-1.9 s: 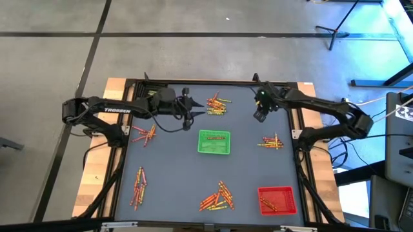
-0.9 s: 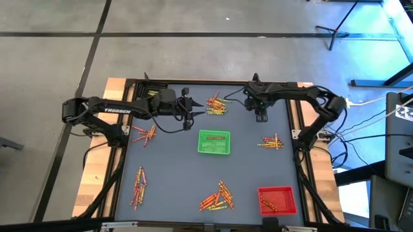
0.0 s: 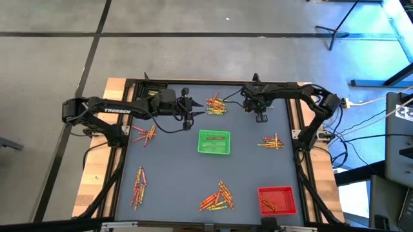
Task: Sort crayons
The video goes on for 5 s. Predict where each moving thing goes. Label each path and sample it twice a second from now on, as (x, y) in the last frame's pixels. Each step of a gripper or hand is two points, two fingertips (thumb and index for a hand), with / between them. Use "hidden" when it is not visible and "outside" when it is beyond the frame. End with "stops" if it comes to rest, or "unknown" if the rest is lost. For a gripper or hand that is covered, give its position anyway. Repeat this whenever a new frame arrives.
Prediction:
yellow crayon: (266, 106) hidden (234, 111) (228, 112) (225, 114) (212, 126) (212, 126) (212, 126) (212, 126) (215, 117) (218, 112)
robot's left gripper: (204, 107)/(205, 112) (204, 106)/(204, 112) (207, 109)/(208, 114) (222, 111)/(222, 118) (222, 114)/(222, 122) (204, 120)/(204, 127) (197, 117)/(197, 124) (194, 118)/(195, 125) (195, 118)/(196, 124) (198, 112)/(199, 119) (205, 108)/(206, 116)
robot's right gripper: (259, 109)/(259, 109) (246, 108)/(246, 108) (235, 112)/(235, 112) (230, 115)/(230, 115) (232, 117)/(232, 117) (225, 124)/(224, 119) (218, 121)/(218, 116) (216, 129)/(214, 122) (215, 127)/(215, 124) (220, 118)/(220, 118) (224, 116)/(224, 115)

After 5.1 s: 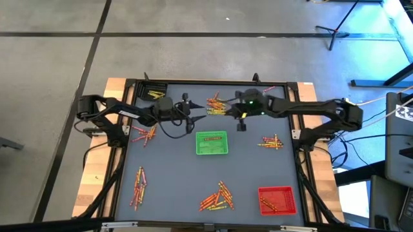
yellow crayon: (219, 111) (217, 112) (215, 113) (214, 112) (210, 106) hidden hidden hidden hidden (161, 89) (161, 89)
robot's left gripper: (206, 108)/(207, 115) (219, 106)/(220, 114) (221, 111)/(222, 116) (222, 114)/(222, 114) (203, 100)/(204, 100) (167, 86)/(167, 86) (158, 87)/(159, 88) (165, 84)/(167, 87) (193, 100)/(194, 105) (196, 113)/(196, 118) (195, 112)/(196, 117)
robot's right gripper: (225, 114)/(225, 114) (221, 112)/(221, 112) (221, 114)/(221, 113) (221, 114)/(221, 113) (229, 115)/(229, 105) (230, 115)/(231, 106) (230, 116)/(231, 106) (230, 113)/(232, 103) (244, 97)/(249, 89) (255, 95)/(261, 89) (262, 103)/(264, 95)

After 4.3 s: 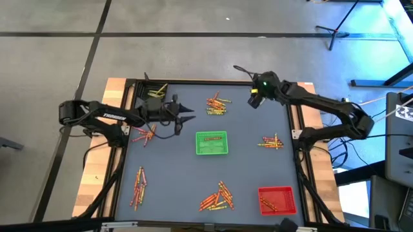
yellow crayon: (263, 101) hidden hidden hidden hidden (268, 104) hidden hidden (214, 115) (210, 118) (206, 120)
human hand on the right: outside outside outside (285, 227)/(288, 218) (286, 229)/(289, 222) (288, 231)/(290, 226) outside outside outside outside outside
robot's left gripper: (195, 112)/(196, 117) (195, 112)/(196, 117) (195, 112)/(196, 117) (195, 112)/(196, 117) (195, 112)/(196, 117) (195, 112)/(196, 117) (196, 110)/(197, 116) (197, 111)/(198, 119) (197, 111)/(198, 119) (209, 117)/(210, 125) (211, 120)/(212, 123)
robot's right gripper: (251, 91)/(257, 85) (259, 100)/(263, 93) (264, 106)/(264, 98) (264, 107)/(264, 100) (264, 106)/(264, 103) (266, 105)/(266, 104) (252, 103)/(252, 103) (227, 109)/(227, 109) (213, 119)/(213, 118) (207, 121)/(207, 121) (207, 123)/(207, 123)

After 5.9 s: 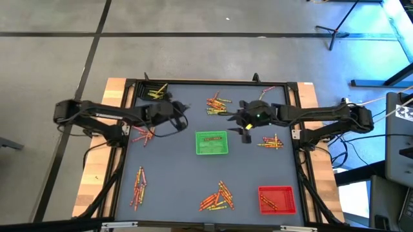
yellow crayon: (185, 106) (172, 100) (159, 93) hidden hidden (153, 91) stops
human hand on the right: outside outside outside outside outside outside (285, 226)/(286, 215) (282, 224)/(284, 214) (278, 221)/(281, 213) stops
robot's left gripper: (186, 104)/(186, 105) (159, 92)/(159, 93) (152, 91)/(153, 91) (157, 92)/(160, 95) (184, 103)/(186, 106) (190, 111)/(191, 115) stops
robot's right gripper: (229, 130)/(229, 121) (230, 130)/(230, 122) (230, 130)/(230, 122) (232, 118)/(234, 110) (248, 99)/(253, 93) (256, 96)/(261, 91) (260, 100)/(261, 93) (263, 101)/(262, 95) (261, 100)/(260, 96) stops

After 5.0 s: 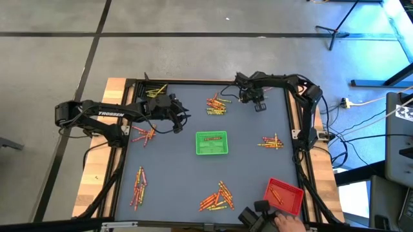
yellow crayon: (261, 97) (249, 101) (236, 105) (224, 110) (217, 115) (218, 119) (215, 121) (212, 122) stops
robot's left gripper: (190, 111)/(191, 115) (190, 111)/(191, 115) (192, 113)/(193, 118) (202, 113)/(203, 117) (213, 105)/(215, 113) (216, 115)/(216, 123) (218, 119)/(218, 124) (218, 121)/(218, 121) (204, 110)/(205, 115) (203, 111)/(203, 116) (209, 114)/(208, 118)
robot's right gripper: (259, 99)/(259, 98) (255, 101)/(255, 101) (238, 104)/(238, 104) (225, 111)/(225, 111) (219, 118)/(219, 117) (219, 120)/(219, 120) (216, 123)/(216, 123) (216, 123)/(216, 122) (218, 119)/(219, 112) stops

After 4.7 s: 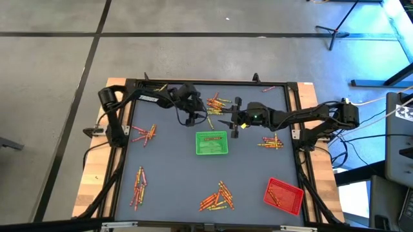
yellow crayon: (210, 122) (210, 122) (210, 122) (210, 122) (210, 122) hidden hidden hidden hidden (212, 112) (216, 110)
robot's left gripper: (207, 112)/(206, 117) (210, 114)/(208, 119) (209, 115)/(207, 119) (205, 115)/(203, 119) (193, 108)/(192, 113) (180, 107)/(181, 112) (181, 108)/(182, 113) (182, 108)/(183, 113) (182, 108)/(183, 113) (184, 107)/(185, 113) (200, 108)/(200, 117)
robot's right gripper: (218, 120)/(219, 113) (218, 120)/(219, 113) (218, 120)/(219, 113) (219, 120)/(220, 113) (213, 120)/(215, 113) (207, 121)/(210, 115) (208, 121)/(212, 116) (209, 119)/(210, 118) (207, 117)/(207, 116) (212, 111)/(212, 110) (220, 111)/(220, 110)

